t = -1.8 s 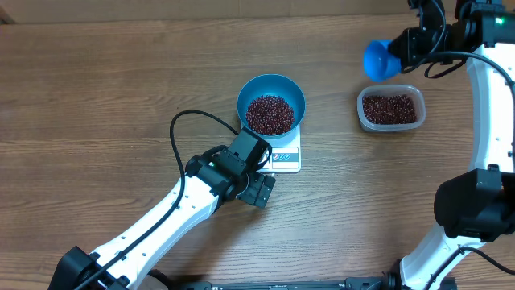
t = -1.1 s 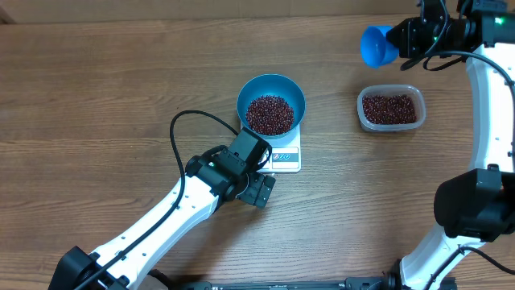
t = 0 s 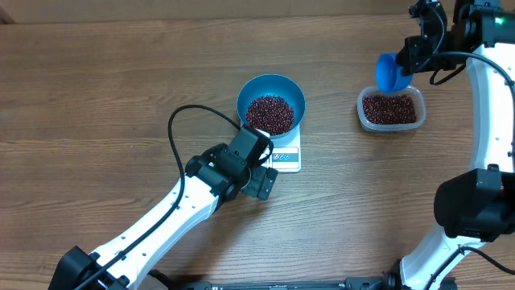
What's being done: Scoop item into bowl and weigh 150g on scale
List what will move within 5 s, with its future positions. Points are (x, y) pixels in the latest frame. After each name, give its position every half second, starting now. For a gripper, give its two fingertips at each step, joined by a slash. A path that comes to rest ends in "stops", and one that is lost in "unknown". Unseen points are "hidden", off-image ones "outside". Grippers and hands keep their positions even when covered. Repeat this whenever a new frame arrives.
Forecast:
blue plastic scoop: (396, 70) (397, 65) (397, 62) (401, 73) (404, 81) (403, 83) (403, 84) (402, 85) (403, 87) (410, 95) (412, 98)
robot's left gripper: (230, 164)/(267, 179) (223, 143)/(261, 153) (149, 102)/(190, 91) (131, 108)/(169, 92) (187, 146)/(226, 145) (238, 171)/(274, 182) (232, 167)/(267, 182) (232, 161)/(269, 173) (232, 163)/(268, 176) (233, 162)/(268, 177) (232, 157)/(269, 171)
robot's right gripper: (398, 60)/(398, 60) (399, 55)/(399, 55) (399, 52)/(399, 52) (401, 65)/(401, 65) (404, 71)/(404, 71) (404, 71)/(404, 71) (404, 72)/(404, 72) (402, 74)/(402, 74) (402, 74)/(402, 74) (410, 83)/(410, 83) (408, 82)/(408, 82)

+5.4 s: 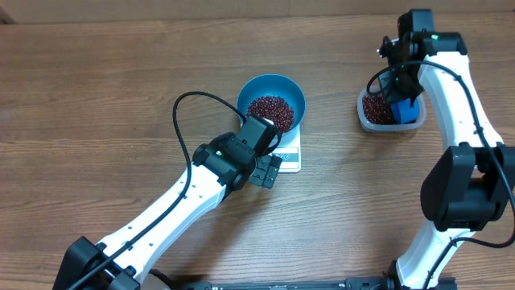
blue plastic scoop: (405, 106) (395, 109) (397, 108) (401, 108) (405, 105) (399, 101) (371, 83) (342, 65) (311, 60) (293, 73) (285, 78)
robot's right gripper: (396, 94)/(396, 94) (378, 100)/(378, 100) (382, 98)/(382, 98) (402, 103)/(402, 103) (410, 98)/(410, 98) (408, 97)/(408, 97) (418, 91)/(418, 91) (388, 64)/(388, 64) (319, 58)/(319, 58) (296, 70)/(296, 70) (285, 76)/(285, 76)

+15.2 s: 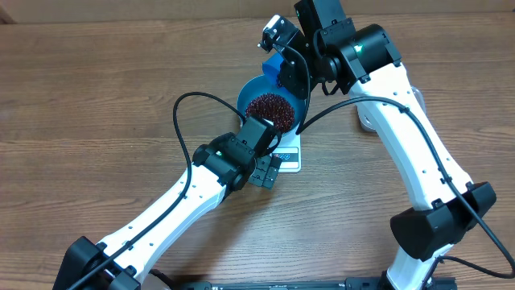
blue plastic scoop: (278, 71) (278, 71) (278, 71) (279, 72) (280, 73) (280, 72) (280, 70) (281, 68) (297, 66) (336, 62) (375, 69)
robot's right gripper: (285, 74)/(285, 74) (285, 74)/(285, 74) (285, 74)/(285, 74) (283, 75)/(283, 75) (286, 76)/(286, 76) (285, 76)/(285, 76) (285, 76)/(285, 76) (285, 75)/(285, 75) (291, 68)/(291, 68) (333, 56)/(333, 56) (389, 63)/(389, 63)

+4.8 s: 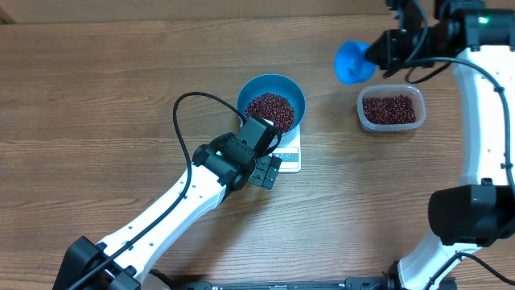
blue plastic scoop: (360, 60) (398, 82) (404, 92) (400, 99) (396, 104) (398, 104) (401, 103) stops
robot's right gripper: (369, 56)/(369, 56) (401, 77)/(401, 77) (405, 84)/(406, 84) (401, 88)/(402, 88) (397, 92)/(399, 92) (384, 88)/(413, 88) (390, 68)/(429, 70) (392, 60)/(431, 62) (392, 63)/(431, 65) (392, 59)/(432, 61) (391, 56)/(430, 58)

